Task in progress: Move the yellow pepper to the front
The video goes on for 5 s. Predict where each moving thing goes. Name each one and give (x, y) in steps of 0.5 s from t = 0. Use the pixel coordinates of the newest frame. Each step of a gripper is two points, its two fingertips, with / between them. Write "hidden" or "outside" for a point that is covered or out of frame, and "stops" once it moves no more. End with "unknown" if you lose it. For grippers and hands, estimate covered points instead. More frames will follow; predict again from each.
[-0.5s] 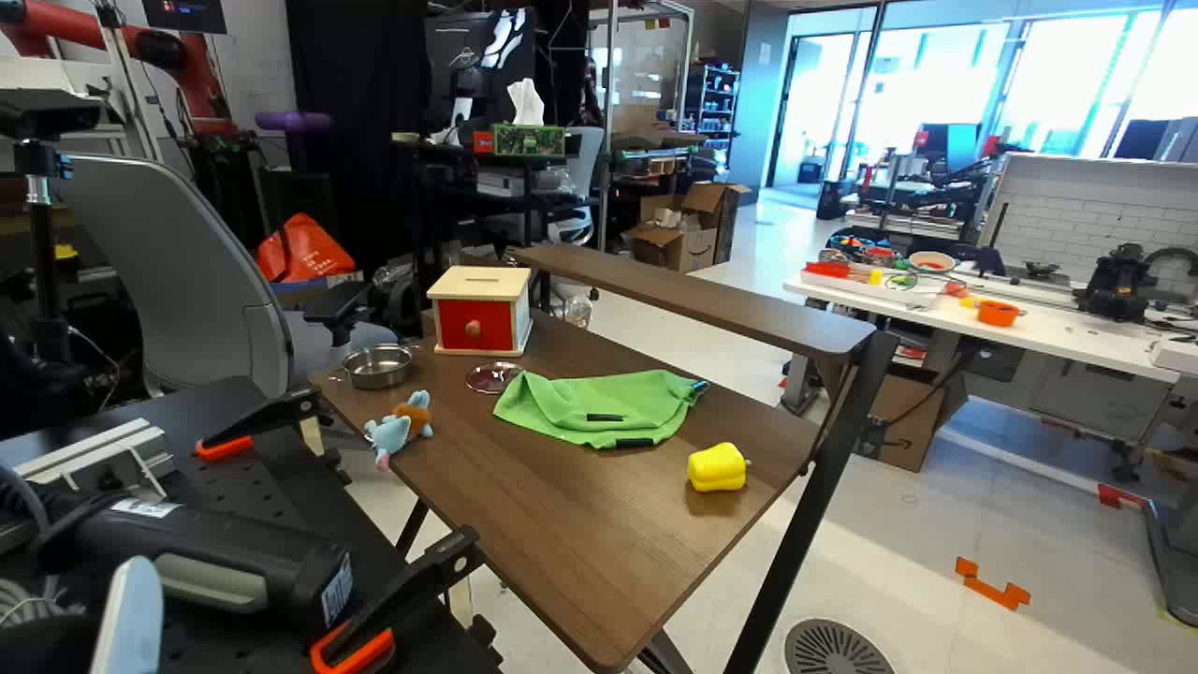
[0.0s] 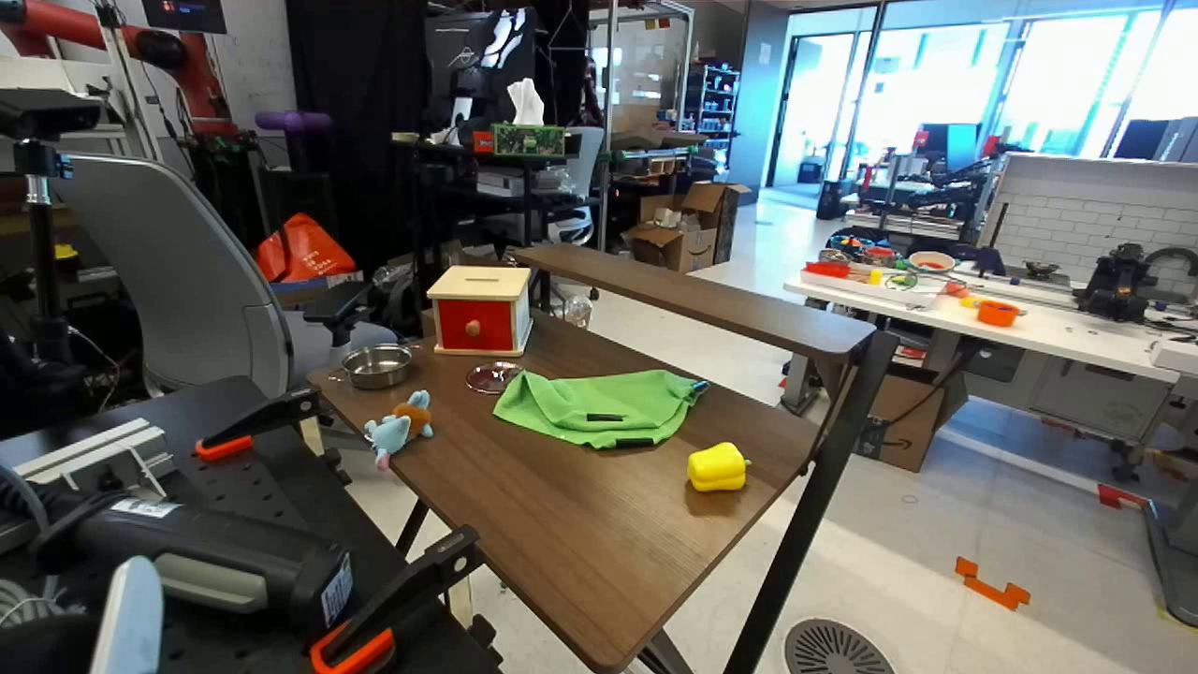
yellow bell pepper: (717, 468) (717, 468) (717, 468) (717, 468) (717, 468) (717, 468) (715, 463) (714, 457) (712, 450) (641, 415) (533, 445)
gripper: outside outside outside (644, 215)/(585, 196) (731, 399)/(677, 359) (750, 462)/(703, 418) (746, 480)/(704, 434) (751, 499)/(718, 460) (738, 480)/(716, 456) (678, 431)/(649, 412) (552, 470)/(518, 455)

